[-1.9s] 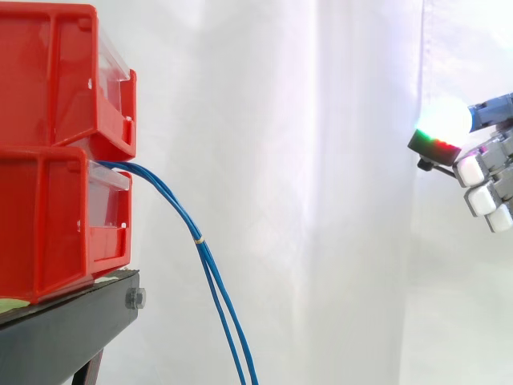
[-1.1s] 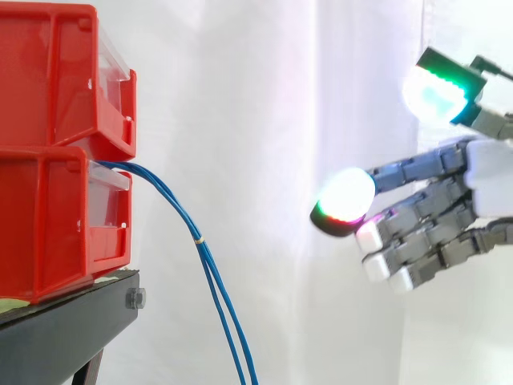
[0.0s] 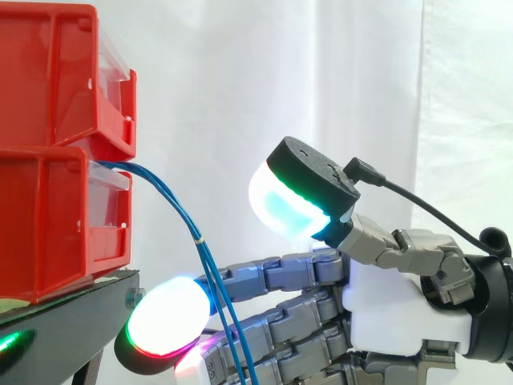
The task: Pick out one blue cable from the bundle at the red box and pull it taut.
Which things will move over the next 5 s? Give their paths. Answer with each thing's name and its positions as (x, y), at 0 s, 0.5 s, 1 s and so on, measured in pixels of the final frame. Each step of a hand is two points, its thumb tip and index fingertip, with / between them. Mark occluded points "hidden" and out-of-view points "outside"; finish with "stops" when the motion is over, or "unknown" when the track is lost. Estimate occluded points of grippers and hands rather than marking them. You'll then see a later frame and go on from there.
blue cable: (200, 244) (200, 244) (206, 243) (216, 240) (220, 239) (223, 239) (226, 236) (219, 237) (212, 239) stops
blue cable: (202, 242) (202, 242) (208, 242) (218, 240) (222, 239) (226, 239) (229, 236) (223, 237) (215, 239) stops
blue cable: (199, 247) (199, 247) (204, 246) (215, 243) (219, 242) (223, 241) (226, 239) (219, 241) (211, 243) stops
yellow band: (200, 240) (200, 240) (203, 237) (209, 231) (216, 234) (222, 236) (224, 231) (219, 236) (212, 241) stops
five-fingered robot hand: (267, 199)/(158, 322) (253, 209)/(151, 313) (240, 219)/(162, 294) (229, 209)/(168, 269) (232, 210)/(182, 274) (235, 207)/(192, 274) (233, 184)/(191, 253) (232, 174)/(185, 250) (242, 188)/(179, 255) (247, 211)/(180, 261) (246, 233)/(184, 270)

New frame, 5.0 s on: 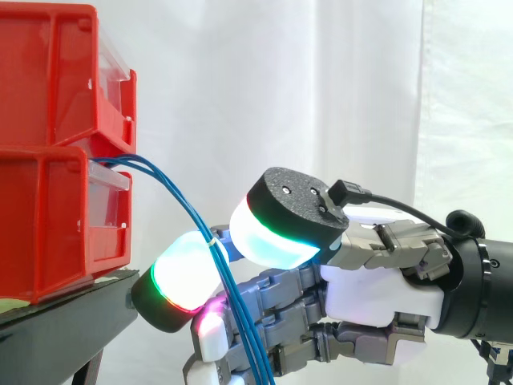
blue cable: (212, 239) (200, 244) (194, 246) (184, 249) (186, 249) (203, 242) (220, 235) (230, 230) (234, 225) (263, 206) (279, 194)
blue cable: (215, 240) (204, 244) (198, 246) (188, 249) (188, 249) (206, 241) (223, 233) (233, 228) (236, 224) (264, 204) (280, 191)
blue cable: (211, 243) (200, 248) (194, 250) (184, 253) (186, 253) (203, 245) (219, 238) (228, 232) (232, 225) (259, 204) (275, 190)
yellow band: (212, 241) (202, 247) (197, 249) (185, 249) (185, 247) (201, 237) (216, 226) (225, 220) (227, 215) (247, 188) (259, 172)
five-fingered robot hand: (246, 233)/(184, 270) (236, 240)/(171, 278) (231, 237)/(163, 278) (217, 237)/(150, 280) (206, 253)/(151, 278) (216, 230)/(166, 256) (227, 206)/(181, 234) (230, 192)/(190, 220) (227, 187)/(193, 213) (239, 156)/(212, 190) (249, 131)/(224, 175)

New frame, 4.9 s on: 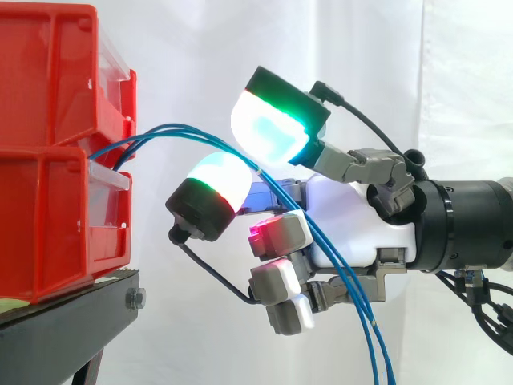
yellow band: (259, 172) (260, 174) (263, 178) (265, 177) (266, 176) (269, 178) (273, 176) (270, 177) (269, 180) (272, 187) (277, 185)
five-fingered robot hand: (248, 128)/(224, 175) (256, 144)/(225, 176) (258, 150)/(233, 176) (259, 134)/(229, 174) (258, 120)/(226, 172) (254, 139)/(233, 171) (263, 139)/(236, 166) (260, 120)/(227, 166) (256, 114)/(220, 168) (254, 147)/(225, 173) (263, 144)/(235, 170)

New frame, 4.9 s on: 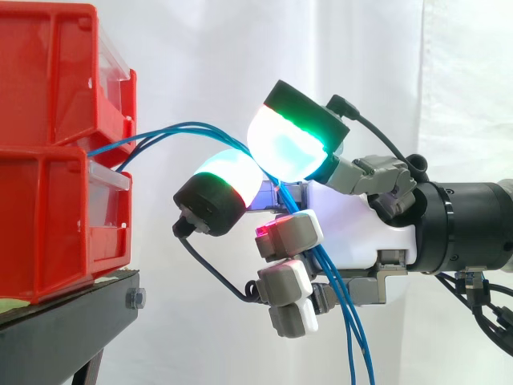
blue cable: (281, 188) (282, 188) (284, 187) (282, 189) (285, 186) stops
blue cable: (282, 186) (283, 185) (284, 185) (283, 186) (289, 182) (294, 174) (291, 177) (286, 182) stops
blue cable: (278, 186) (279, 186) (280, 186) (278, 187) (283, 184) (287, 180) (283, 182) (278, 185) stops
yellow band: (277, 186) (277, 183) (277, 180) (278, 185) (286, 188) (292, 185) (289, 184) (284, 184) stops
five-fingered robot hand: (264, 146)/(236, 170) (260, 135)/(234, 168) (256, 124)/(233, 166) (258, 137)/(234, 171) (268, 144)/(238, 163) (278, 143)/(241, 158) (271, 128)/(234, 160) (260, 109)/(224, 162) (247, 122)/(225, 164) (252, 130)/(230, 164) (260, 125)/(230, 163)

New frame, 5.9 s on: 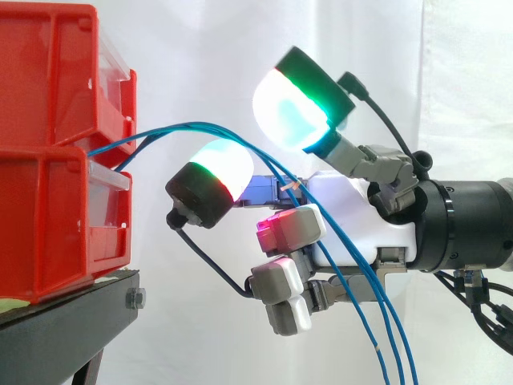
blue cable: (297, 183) (296, 184) (292, 185) (290, 187) (290, 186) (290, 190) (291, 196) (292, 202) (287, 208) (283, 210) (280, 208)
blue cable: (296, 183) (295, 182) (294, 180) (295, 178) (294, 181) (294, 185) (294, 189) (293, 194) (290, 195) (293, 192) (286, 191)
blue cable: (282, 182) (281, 182) (280, 182) (281, 181) (289, 184) (288, 188) (281, 193) (275, 198) (271, 193) (272, 190) (275, 187)
yellow band: (291, 185) (291, 184) (288, 187) (289, 188) (291, 191) (293, 194) (294, 197) (296, 201) (296, 206) (302, 206) (297, 206)
five-fingered robot hand: (269, 108)/(227, 160) (243, 127)/(226, 160) (253, 127)/(236, 163) (258, 130)/(238, 163) (279, 144)/(241, 155) (281, 151)/(238, 158) (270, 153)/(231, 168) (259, 154)/(223, 177) (266, 162)/(229, 179) (257, 133)/(233, 180) (256, 146)/(237, 180)

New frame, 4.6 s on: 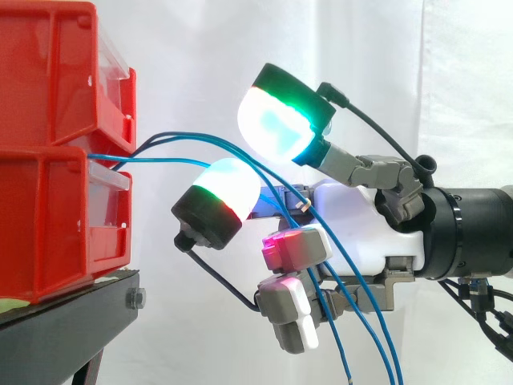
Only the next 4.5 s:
blue cable: (283, 211) (279, 207) (280, 199) (281, 191) (282, 184) (322, 156) (281, 195) (263, 209) (252, 213) (251, 206)
blue cable: (294, 191) (285, 191) (251, 213) (217, 234) (184, 256) (85, 236) (9, 241) (16, 240) stops
blue cable: (273, 189) (276, 187) (278, 183) (279, 179) (281, 175) (239, 175) (61, 245) (62, 248) stops
yellow band: (304, 205) (295, 206) (266, 235) (237, 264) (208, 294) (131, 303) (48, 331) (60, 330) stops
five-fingered robot hand: (254, 125)/(233, 180) (256, 152)/(238, 180) (269, 154)/(240, 172) (281, 156)/(241, 165) (293, 159)/(243, 157) (297, 147)/(244, 104) (305, 168)/(252, 181) (262, 152)/(240, 205) (249, 168)/(224, 225) (242, 169)/(215, 207)

